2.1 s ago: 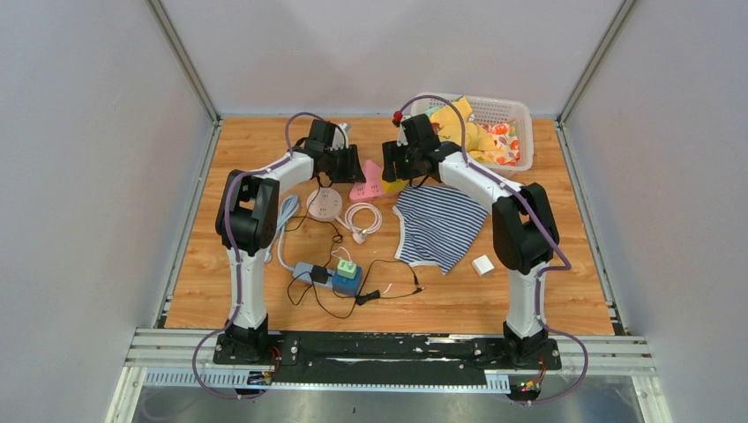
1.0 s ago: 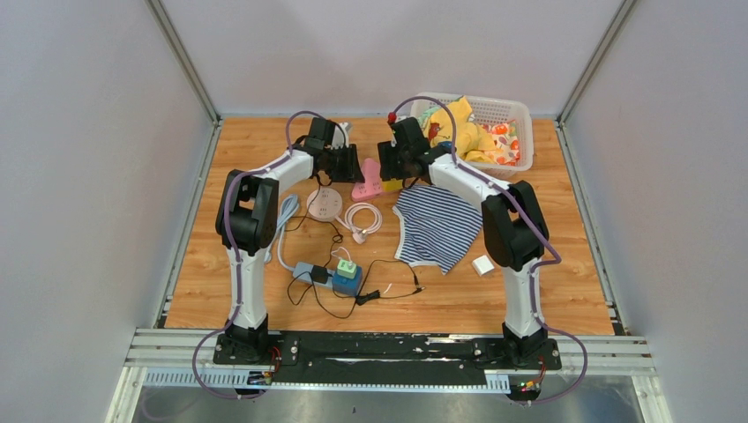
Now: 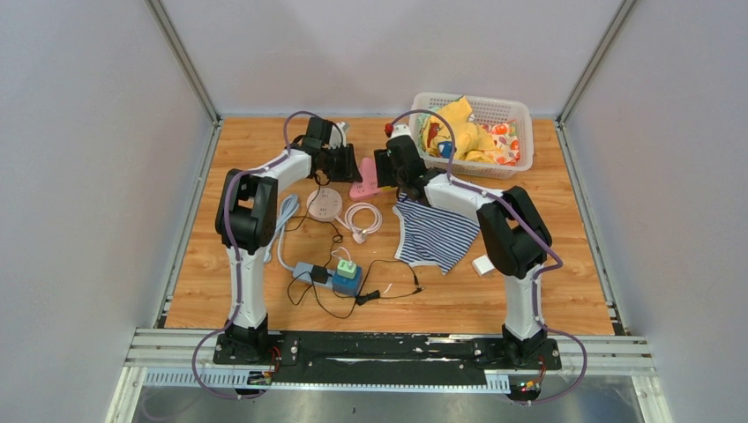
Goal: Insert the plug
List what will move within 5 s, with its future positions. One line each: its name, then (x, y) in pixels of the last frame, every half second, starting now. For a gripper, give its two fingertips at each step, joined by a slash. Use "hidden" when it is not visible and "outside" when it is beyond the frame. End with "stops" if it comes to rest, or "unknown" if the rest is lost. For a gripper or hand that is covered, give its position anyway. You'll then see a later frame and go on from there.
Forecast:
robot's left gripper: (356, 180)/(362, 179) (354, 179)/(360, 178) (356, 180)/(362, 179) (356, 179)/(362, 179) (356, 180)/(362, 179) (354, 161)/(364, 159) (330, 163)/(354, 162) (309, 215)/(336, 219) (301, 228)/(330, 232) stops
robot's right gripper: (379, 181)/(397, 177) (377, 181)/(395, 176) (382, 189)/(404, 184) (390, 179)/(403, 177) (392, 179)/(399, 177) (394, 183)/(415, 180) (445, 179)/(480, 184) (508, 205)/(539, 225) (523, 223)/(548, 243) (523, 228)/(541, 246) (522, 231)/(537, 246)

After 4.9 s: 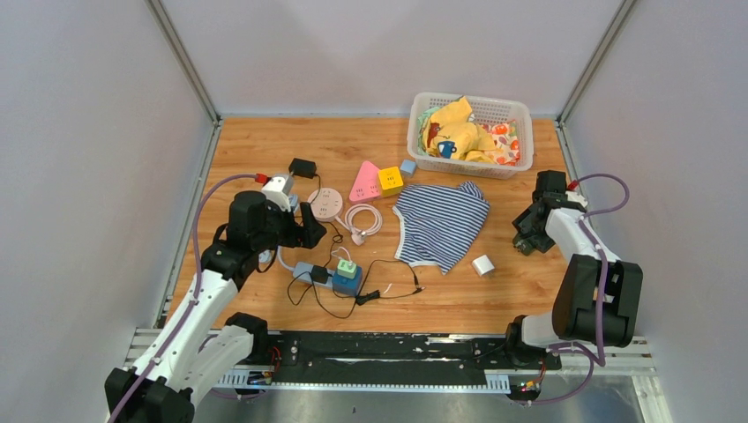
dark green cube plug adapter: (526, 241) (511, 238) (478, 224) (419, 214) (362, 199) (333, 192) (328, 189) (324, 187) (322, 188) (323, 191) (339, 200)
robot's left gripper: (300, 225)/(326, 229) (303, 225)/(326, 227) (310, 212)/(331, 209) (314, 205)/(331, 200) (317, 202)/(335, 196) (321, 203)/(337, 197) (320, 199)/(334, 193) (318, 200)/(335, 192) (316, 201)/(331, 196) (322, 201)/(335, 201) (338, 209)/(348, 215)
robot's right gripper: (522, 231)/(538, 246) (508, 227)/(522, 242) (471, 217)/(483, 232) (405, 196)/(418, 210) (350, 194)/(364, 207) (328, 190)/(342, 203) (325, 188)/(338, 201) (319, 186)/(332, 199) (316, 190)/(329, 200) (330, 195)/(348, 197) (351, 204)/(360, 194)

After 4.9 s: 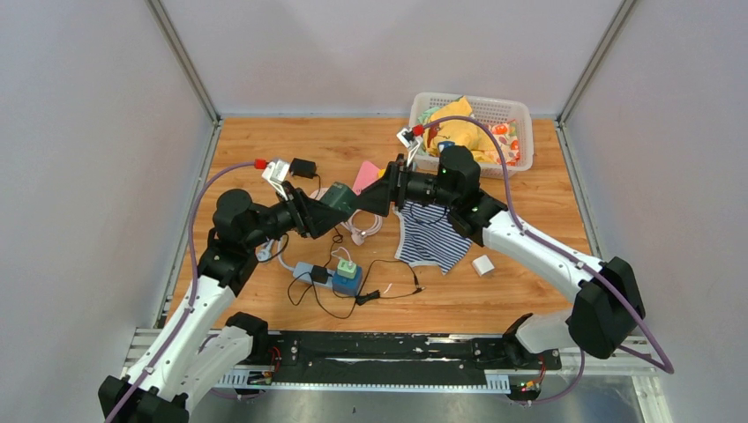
dark green cube plug adapter: (339, 199) (343, 206) (344, 207) (346, 213) (346, 207) (344, 202) (342, 198) (340, 194) (345, 207) (350, 219) (351, 224)
robot's left gripper: (337, 208)/(347, 213) (343, 213)/(350, 224) (343, 213)/(349, 223) (335, 210)/(349, 224) (330, 214)/(347, 225) (328, 203)/(343, 209) (328, 196)/(339, 209) (332, 193)/(339, 202) (334, 198)/(339, 206) (342, 212)/(345, 225) (345, 216)/(347, 231)
robot's right gripper: (350, 202)/(360, 193) (351, 214)/(352, 204) (352, 214)/(349, 206) (350, 211)/(352, 206) (350, 202)/(357, 198) (356, 195)/(366, 186) (351, 190)/(354, 182) (346, 193)/(347, 186) (348, 203)/(349, 194) (361, 233)/(361, 216) (359, 236)/(360, 222)

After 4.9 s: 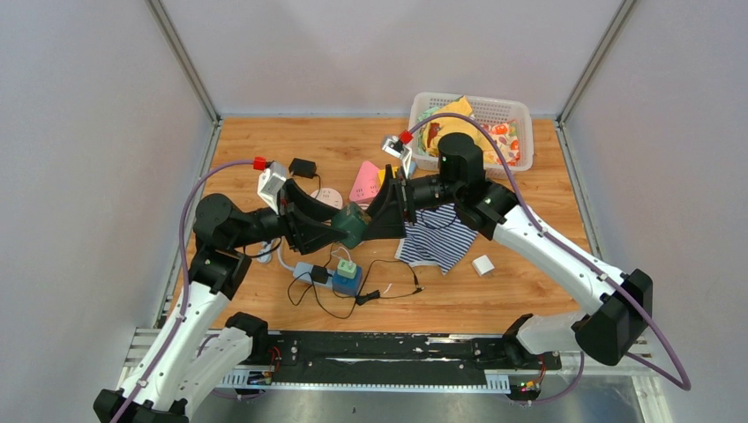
dark green cube plug adapter: (351, 224) (352, 222) (355, 217) (365, 198) (367, 189) (365, 183) (365, 182) (365, 183) hidden hidden hidden
robot's left gripper: (343, 215)/(346, 230) (345, 217)/(348, 231) (342, 207)/(349, 227) (316, 193)/(335, 205) (268, 215)/(302, 215) (259, 221)/(294, 222) stops
robot's right gripper: (360, 236)/(360, 220) (358, 236)/(359, 225) (358, 231)/(361, 220) (364, 215)/(373, 204) (367, 192)/(385, 185) (359, 187)/(378, 182) (357, 186)/(376, 183) (357, 190)/(376, 187) (355, 189)/(374, 187) stops

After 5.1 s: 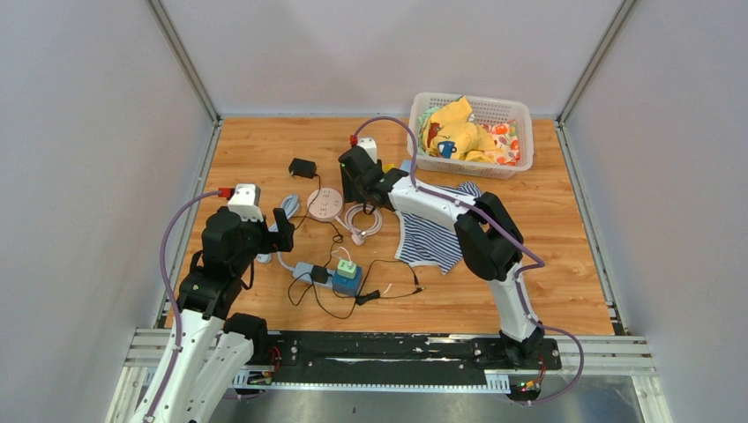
robot's left gripper: (258, 223)/(293, 224) (271, 224)/(304, 224) (304, 213)/(326, 207) (330, 185)/(339, 181) (346, 184)/(349, 183) (354, 187)/(357, 186) stops
robot's right gripper: (350, 193)/(369, 190) (357, 199)/(376, 194) (366, 203)/(384, 198) (366, 199)/(384, 193) (365, 185)/(383, 181) (366, 190)/(384, 187) stops

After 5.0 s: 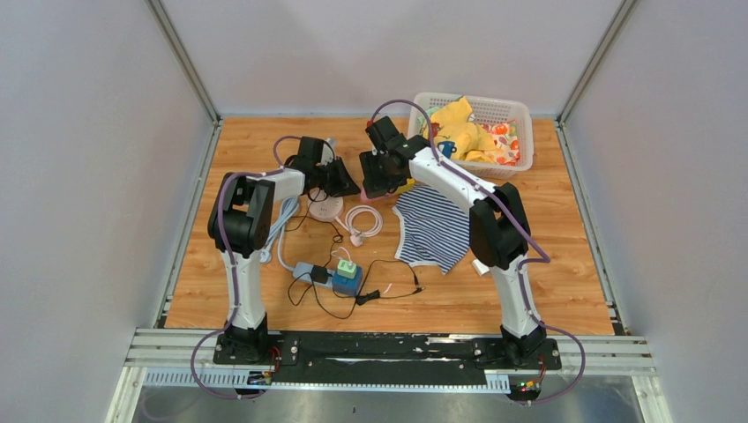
robot's left gripper: (358, 191)/(361, 190) (359, 189)/(361, 188) (360, 190)/(362, 188) (359, 189)/(362, 188) (361, 190)/(363, 189) (368, 204)/(372, 202) (357, 192)/(362, 188) (357, 190)/(363, 186) (358, 183)/(364, 180) (359, 190)/(364, 188) (359, 192)/(364, 189)

